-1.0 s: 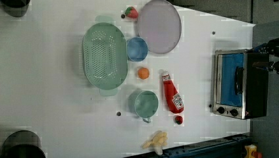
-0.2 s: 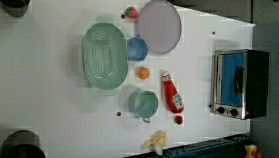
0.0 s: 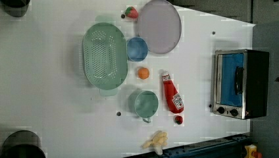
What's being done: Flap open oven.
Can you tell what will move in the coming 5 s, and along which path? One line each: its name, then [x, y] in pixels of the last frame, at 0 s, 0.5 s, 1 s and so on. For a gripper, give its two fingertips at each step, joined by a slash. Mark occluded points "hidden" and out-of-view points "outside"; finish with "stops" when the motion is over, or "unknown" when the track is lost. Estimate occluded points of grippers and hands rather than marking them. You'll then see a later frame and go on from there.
blue oven door with black handle: [231, 80] [231, 80] [231, 80] [231, 80] [231, 80] [231, 80] [231, 80] [231, 80] [228, 80] [221, 80] [211, 79]
robot gripper: [275, 80]/[278, 90] [260, 88]/[263, 92] [260, 92]/[263, 93] [261, 87]/[263, 88] [251, 84]/[253, 85] [239, 82]/[242, 83] [238, 83]/[241, 83] [237, 83]/[240, 83] [229, 81]/[232, 81] [215, 79]/[218, 80] [197, 82]/[201, 82]

